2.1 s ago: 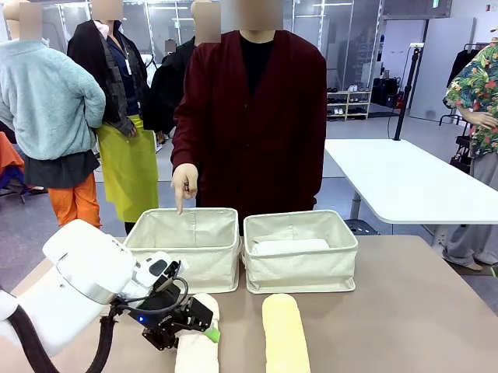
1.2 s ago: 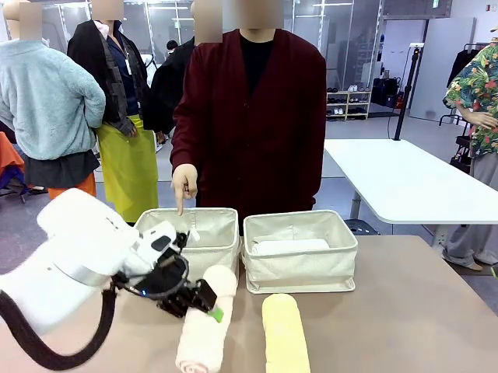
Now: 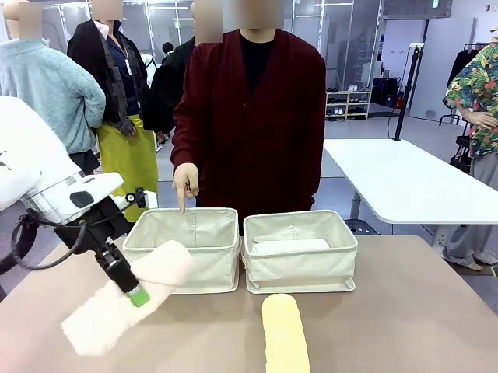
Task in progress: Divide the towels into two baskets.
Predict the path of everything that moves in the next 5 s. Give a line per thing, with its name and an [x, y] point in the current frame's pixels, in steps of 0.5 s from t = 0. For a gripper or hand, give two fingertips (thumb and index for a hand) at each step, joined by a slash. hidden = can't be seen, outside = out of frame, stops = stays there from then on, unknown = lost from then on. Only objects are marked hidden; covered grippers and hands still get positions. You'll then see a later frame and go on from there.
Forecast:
rolled pink towel: [128, 298] [144, 244] [166, 215] [174, 221] [177, 233] [184, 240] stops
hand on the left: [195, 194]/[183, 214] [195, 194]/[183, 214] [195, 195]/[184, 214] [197, 200]/[187, 217] [200, 208]/[191, 221] [200, 211]/[192, 224] [201, 211]/[193, 225] [197, 210]/[191, 225] [198, 210]/[192, 225] [199, 210]/[193, 225] [204, 210]/[197, 225]
robot's left gripper: [145, 301]/[141, 294] [155, 241]/[157, 230] [171, 218]/[174, 210] [177, 229]/[181, 221] [177, 230]/[184, 216] [177, 229]/[185, 212] [179, 231]/[186, 213] [180, 230]/[187, 212] [166, 210]/[170, 197] [91, 202]/[100, 207] outside

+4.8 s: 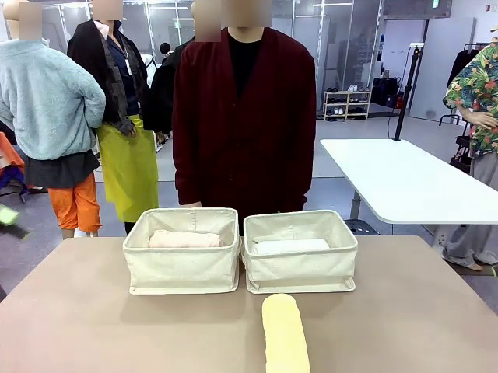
rolled yellow towel: [286, 339] [286, 339] [286, 339] [286, 339] [286, 339] [286, 339] [285, 339] [285, 339] [280, 338] [279, 337] [296, 329]
hand on the left: [200, 210]/[194, 225] [209, 210]/[203, 225] [218, 209]/[212, 225] [225, 209]/[218, 224] [221, 208]/[214, 224] [214, 208]/[207, 224] outside outside outside outside outside
hand on the right: outside outside outside [297, 195]/[311, 208] [297, 200]/[310, 214] [290, 199]/[305, 214] [283, 198]/[299, 213] [279, 199]/[294, 214] stops
robot's left gripper: [16, 222]/[30, 235] outside outside stops
robot's right gripper: [496, 272]/outside [496, 272]/outside [496, 272]/outside [496, 272]/outside [418, 283]/[405, 265] [351, 299]/[327, 284] [326, 329]/[297, 317] [309, 337]/[279, 326] [282, 344]/[265, 338] [273, 342]/[266, 340] [286, 328]/[273, 327]

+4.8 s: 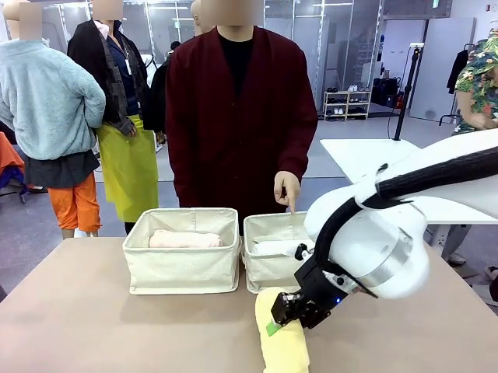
rolled yellow towel: [282, 336] [317, 318] [337, 306] [333, 284] [318, 243] [300, 218] [300, 224] [300, 230] stops
hand on the right: [279, 200]/[293, 214] [280, 200]/[295, 215] [280, 200]/[296, 215] [282, 200]/[298, 215] [282, 200]/[298, 215] outside outside outside [277, 213]/[286, 226] outside outside
robot's right gripper: [280, 337]/[268, 335] [303, 316]/[292, 321] [321, 297]/[318, 310] [322, 287]/[319, 300] [310, 224]/[314, 236] [293, 212]/[296, 222] [292, 213]/[298, 234] [293, 211]/[300, 233] [295, 201]/[300, 226] stops

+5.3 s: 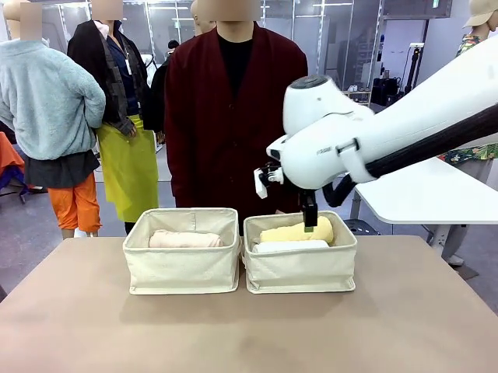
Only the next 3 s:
robot's right gripper: [306, 202]/[310, 228] [366, 210]/[364, 234] [442, 226]/[448, 230] outside outside stops

